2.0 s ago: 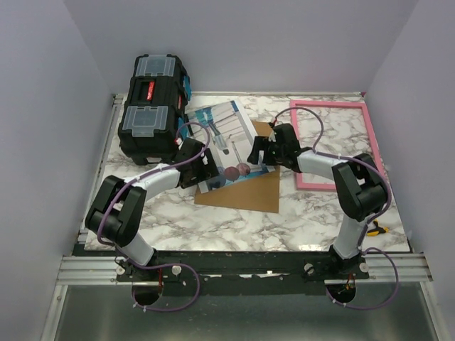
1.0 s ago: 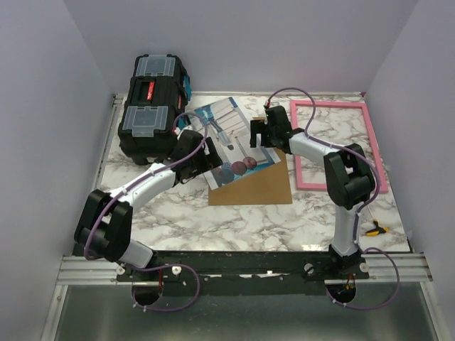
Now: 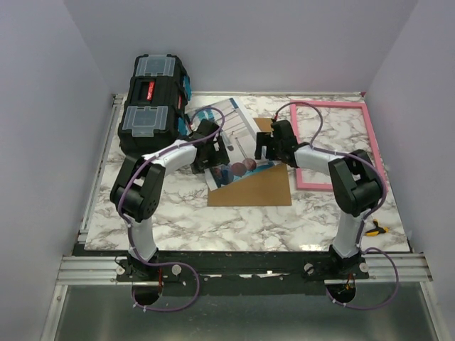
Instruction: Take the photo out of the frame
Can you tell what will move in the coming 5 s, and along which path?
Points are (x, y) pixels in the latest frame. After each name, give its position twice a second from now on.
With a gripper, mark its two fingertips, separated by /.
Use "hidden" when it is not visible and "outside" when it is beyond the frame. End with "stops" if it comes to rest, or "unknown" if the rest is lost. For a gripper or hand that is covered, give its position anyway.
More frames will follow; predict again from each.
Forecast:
photo print with lanterns: (227, 141) (232, 151) (234, 153) (234, 153) (234, 153) (234, 154) (234, 155) (236, 163) (237, 170) stops
brown backing board: (247, 162) (248, 172) (249, 174) (250, 175) (250, 175) (250, 175) (250, 175) (250, 179) (250, 185) stops
robot's left gripper: (205, 171)/(226, 164) (204, 186)/(226, 181) (211, 178)/(232, 175) (228, 167)/(248, 165) (223, 190)/(240, 189) (219, 207)/(236, 207) (221, 213)/(238, 214) (218, 207)/(236, 206) (212, 200)/(231, 198) (220, 197)/(238, 194) (220, 199)/(237, 195)
robot's right gripper: (255, 155)/(276, 155) (258, 176)/(279, 177) (268, 155)/(283, 158) (268, 146)/(285, 149) (247, 105)/(262, 108) (229, 104)/(245, 107) (232, 112)/(250, 112) (244, 124)/(263, 122) (253, 132)/(273, 131) (266, 157)/(288, 159) (286, 199)/(299, 204)

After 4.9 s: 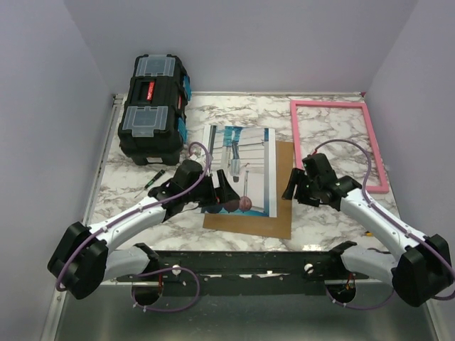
photo print with lanterns: (237, 170) (237, 170) (231, 164) (231, 164) (231, 164) (231, 164) (230, 164) stops
brown backing board: (250, 185) (250, 185) (243, 179) stops
robot's left gripper: (221, 200)/(239, 197) (212, 194)/(230, 190) (214, 196)/(232, 191) (225, 199)/(242, 196) (228, 201)/(243, 199) (230, 199)/(244, 197) (231, 198)/(245, 196) (233, 197)/(246, 194) (233, 196)/(246, 194) (227, 188)/(244, 184) (219, 177)/(235, 170)
robot's right gripper: (284, 196)/(299, 201) (285, 208)/(298, 214) (271, 197)/(283, 204) (273, 138)/(289, 146) (266, 123)/(278, 128) (261, 124)/(270, 130) (258, 122)/(266, 130) (256, 117)/(262, 125) (254, 121)/(262, 128) (258, 123)/(271, 128) (255, 126)/(266, 131)

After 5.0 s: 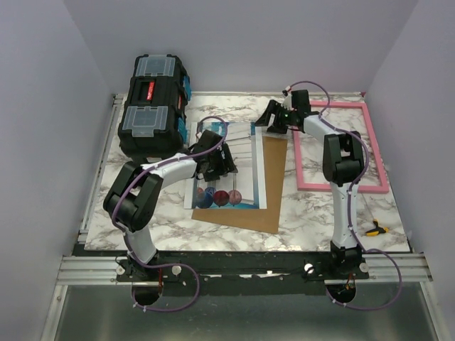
photo print with lanterns: (226, 165) (226, 164) (225, 164) (225, 164) (225, 164) (225, 164) (237, 158) (238, 163) (241, 161) (284, 116) (310, 70)
robot's left gripper: (219, 177)/(235, 170) (218, 177)/(234, 171) (218, 177)/(234, 171) (218, 177)/(234, 171) (218, 177)/(235, 171) (218, 177)/(236, 171) (218, 183)/(236, 178) (216, 189)/(234, 184) (216, 190)/(234, 185) (220, 188)/(238, 183) (225, 187)/(242, 183)
robot's right gripper: (255, 126)/(266, 131) (248, 126)/(257, 134) (245, 125)/(250, 132) (243, 121)/(244, 125) (243, 118)/(244, 119) (245, 119)/(245, 119) (259, 105)/(259, 105) (267, 111)/(267, 111) (273, 111)/(273, 111) (297, 72)/(297, 72) (324, 13)/(324, 13)

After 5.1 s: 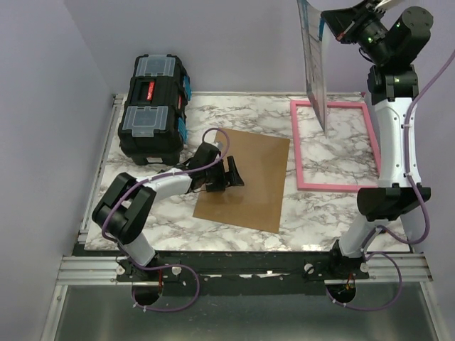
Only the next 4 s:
photo print with lanterns: (315, 60) (267, 102) (230, 142) (236, 171) (236, 174) (237, 177) stops
robot's left gripper: (225, 188)/(243, 183) (208, 165)/(227, 162) (165, 175)/(186, 172) (175, 185)/(196, 181) (178, 184)/(199, 180) (180, 184)/(201, 180) (179, 184)/(200, 181) (160, 176)/(181, 176) (123, 174)/(146, 175)
robot's right gripper: (323, 13)/(323, 13) (266, 55)/(266, 55) (273, 91)/(273, 91) (276, 138)/(276, 138) (276, 136)/(276, 136) (275, 122)/(286, 129) (292, 125)/(315, 130) (320, 158)/(340, 162) (346, 159)/(367, 163)

